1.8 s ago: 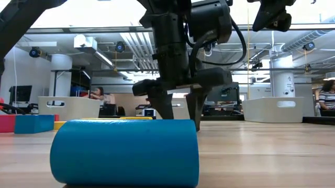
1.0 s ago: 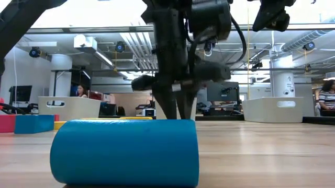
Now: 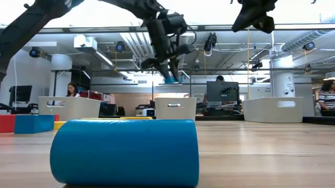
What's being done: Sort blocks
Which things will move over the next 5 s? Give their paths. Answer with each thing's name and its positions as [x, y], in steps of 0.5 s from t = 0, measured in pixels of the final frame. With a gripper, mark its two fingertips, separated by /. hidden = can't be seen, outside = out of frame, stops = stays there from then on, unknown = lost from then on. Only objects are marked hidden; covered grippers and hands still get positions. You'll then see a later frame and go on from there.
flat blue block: [173, 80] [167, 89] [166, 91] hidden hidden hidden hidden hidden hidden hidden hidden
left gripper: [169, 81]/[177, 81] [163, 90]/[171, 90] [163, 91]/[173, 91] [165, 86]/[176, 82] [166, 57]/[177, 52] [157, 44]/[163, 40] [147, 34]/[145, 31] [139, 30]/[139, 37] [138, 48]/[141, 52] [137, 90]/[141, 78] [135, 119]/[151, 121]
right gripper: [233, 31]/[236, 31] [232, 36]/[235, 36] [232, 37]/[235, 37] [235, 38]/[238, 38] [242, 39]/[246, 39] [243, 38]/[246, 38] [241, 38]/[244, 38] [242, 34]/[245, 34] [244, 33]/[247, 32] [241, 37]/[244, 37] [237, 37]/[240, 37]

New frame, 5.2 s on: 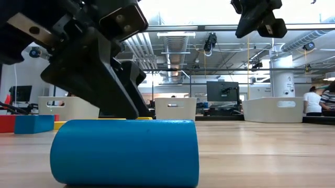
thick yellow block: [120, 133] [118, 133] [139, 75] [156, 29] hidden hidden hidden hidden [218, 10] [246, 57] [262, 90]
left gripper: [136, 122]/[151, 123] [137, 134]/[145, 131] [146, 73]/[147, 76] [153, 25]/[149, 31] outside outside outside outside outside outside [139, 19]/[141, 15]
right gripper: [237, 37]/[240, 37] [237, 37]/[240, 37] [231, 27]/[234, 27] [227, 18]/[230, 18] outside outside outside outside [220, 6]/[224, 9] [246, 57]/[250, 57] [262, 92]/[264, 91]

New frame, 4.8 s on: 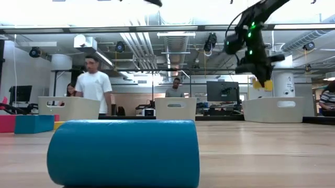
thick yellow block: [263, 85] [261, 99] hidden hidden hidden hidden hidden hidden hidden hidden hidden
small red block: [51, 122] [51, 122] [51, 122] [51, 122] [51, 122] [51, 122] [54, 115] [58, 109] [64, 96] [76, 67] hidden
left gripper: [161, 6]/[159, 4] [106, 39]/[114, 32] [90, 47]/[100, 42] [71, 72]/[84, 71] [53, 103]/[70, 102] [44, 114]/[66, 112] [48, 111]/[68, 110] [53, 108]/[70, 109] [60, 98]/[74, 100] [74, 68]/[84, 70] [75, 68]/[86, 68]
right gripper: [262, 87]/[265, 85] [261, 100]/[264, 99] [251, 92]/[258, 91] [234, 69]/[243, 71] [227, 59]/[236, 64] [222, 70]/[231, 74] [221, 70]/[231, 74] stops

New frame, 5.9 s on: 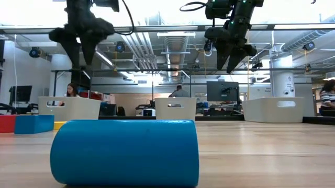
left gripper: [76, 68]/[89, 65] [45, 55]/[60, 51] [55, 54]/[63, 48] [68, 43]/[77, 45] [81, 28]/[93, 38] [83, 19]/[87, 18] [72, 27]/[73, 23] [66, 30]/[68, 25] [63, 30]/[66, 26] [63, 30]/[65, 26] [79, 26]/[82, 23]
right gripper: [219, 70]/[228, 74] [219, 65]/[228, 70] [235, 43]/[245, 56] [264, 36]/[272, 43] [282, 41]/[284, 37] [221, 63]/[218, 53] [153, 77]/[183, 71] [145, 100]/[174, 95] [153, 125]/[169, 120] [156, 101]/[165, 97] [159, 81]/[165, 77]

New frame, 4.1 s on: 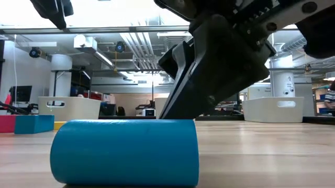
small blue block: hidden hidden hidden hidden hidden hidden hidden [158, 61] [171, 79] [172, 88] hidden
left gripper: [63, 30]/[65, 26] [63, 30]/[65, 26] [85, 25]/[88, 22] [91, 24]/[95, 21] [92, 24]/[95, 21] [93, 24]/[96, 21] [96, 22]/[99, 19] [98, 14]/[101, 11] [94, 16]/[97, 14] [89, 19]/[92, 15] [84, 22]/[87, 19]
right gripper: [154, 131]/[169, 125] [157, 94]/[164, 90] [160, 79]/[165, 75] [156, 95]/[159, 90] [151, 117]/[148, 111] [146, 134]/[141, 128] [145, 118]/[145, 114] [152, 61]/[161, 63] [166, 78]/[176, 82] [165, 82]/[176, 87] [168, 58]/[177, 64]

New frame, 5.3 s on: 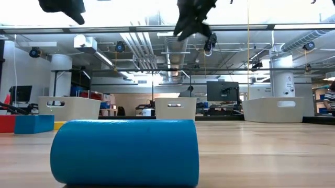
flat yellow block: [72, 126] [72, 126] [72, 126] [72, 126] [72, 126] [72, 126] [72, 126] [72, 126] [85, 112] [135, 58] hidden
left gripper: [81, 25]/[84, 22] [72, 28]/[79, 16] [68, 40]/[79, 28] [68, 61]/[81, 55] [76, 88]/[84, 85] [70, 102]/[75, 98] [59, 123]/[67, 121] [64, 128]/[70, 126] [83, 115]/[88, 113] [132, 59]/[137, 55] outside
right gripper: [175, 36]/[179, 41] [191, 19]/[194, 21] [201, 16]/[204, 16] [206, 17]/[209, 18] [210, 17]/[213, 17] [214, 15]/[217, 15] [214, 14]/[217, 15] [213, 14]/[216, 14] [213, 13]/[215, 14] [212, 11]/[215, 11] outside

